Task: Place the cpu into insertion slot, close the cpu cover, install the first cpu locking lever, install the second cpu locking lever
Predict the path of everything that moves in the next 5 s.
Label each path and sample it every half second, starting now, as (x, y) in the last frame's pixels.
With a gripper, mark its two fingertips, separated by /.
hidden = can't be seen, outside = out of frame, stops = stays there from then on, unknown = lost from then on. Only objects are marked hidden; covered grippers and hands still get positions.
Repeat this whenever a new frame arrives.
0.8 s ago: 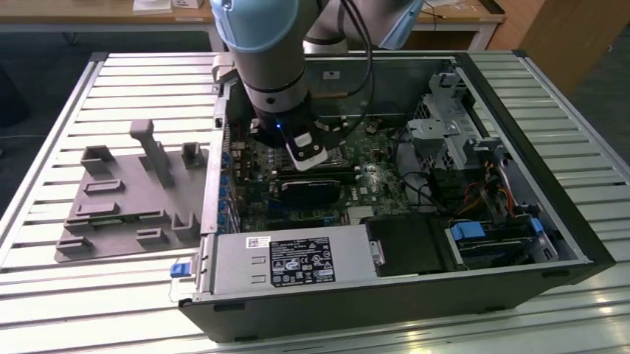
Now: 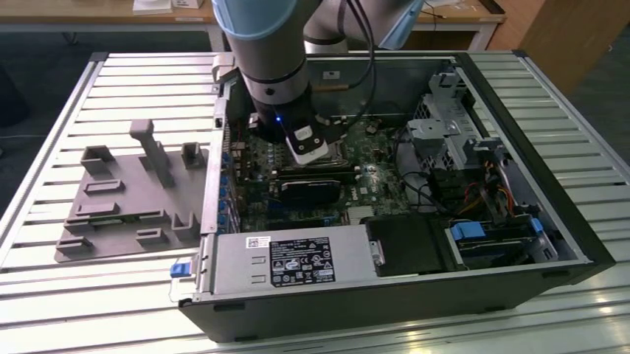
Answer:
gripper: (297, 154)/(297, 154) (297, 153)/(297, 153) (297, 151)/(297, 151) (299, 151)/(299, 151) (305, 152)/(305, 152) (312, 152)/(312, 152) (319, 152)/(318, 152) (323, 152)/(322, 152) stops

